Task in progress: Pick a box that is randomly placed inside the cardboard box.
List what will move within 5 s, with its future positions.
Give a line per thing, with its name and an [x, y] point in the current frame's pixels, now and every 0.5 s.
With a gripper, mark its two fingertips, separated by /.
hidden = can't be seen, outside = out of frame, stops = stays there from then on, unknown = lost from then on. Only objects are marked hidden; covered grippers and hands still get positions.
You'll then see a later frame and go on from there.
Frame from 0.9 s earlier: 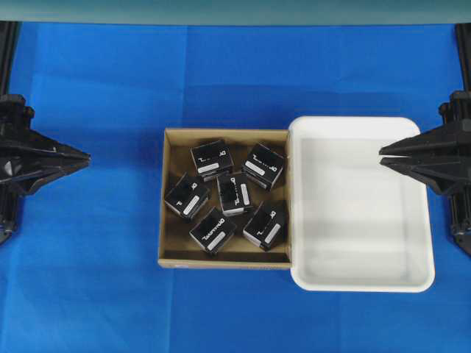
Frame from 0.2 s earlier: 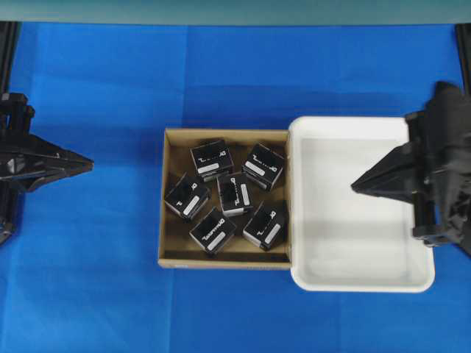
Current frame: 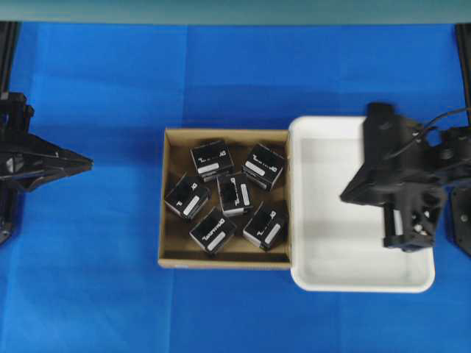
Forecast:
small black box: [265, 227] [265, 227] [265, 227] [265, 227] [265, 227] [269, 218] [280, 195] [291, 173] [315, 132] [322, 139] [322, 146]
robot's right gripper: [345, 202]/[345, 202] [293, 214]/[293, 214] [275, 236]/[260, 213] [277, 248]/[247, 203] [276, 246]/[248, 204] [270, 249]/[243, 207] [262, 243]/[245, 216] [280, 201]/[268, 167] [315, 150]/[310, 117] [321, 157]/[318, 128] [316, 164]/[316, 136]

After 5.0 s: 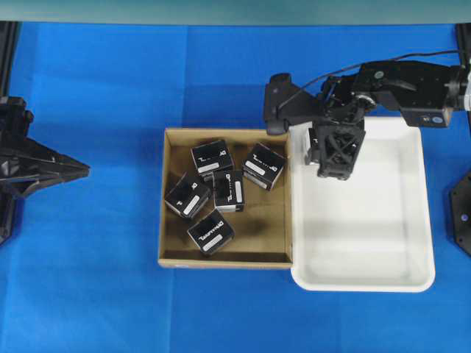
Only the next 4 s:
robot's right gripper: [315, 164]/[316, 136] [311, 173]/[318, 129] [312, 169]/[321, 124] [325, 148]/[337, 97] [324, 174]/[327, 113] [347, 203]/[343, 139] [383, 202]/[376, 135] [391, 210]/[381, 142] [406, 221]/[391, 150]

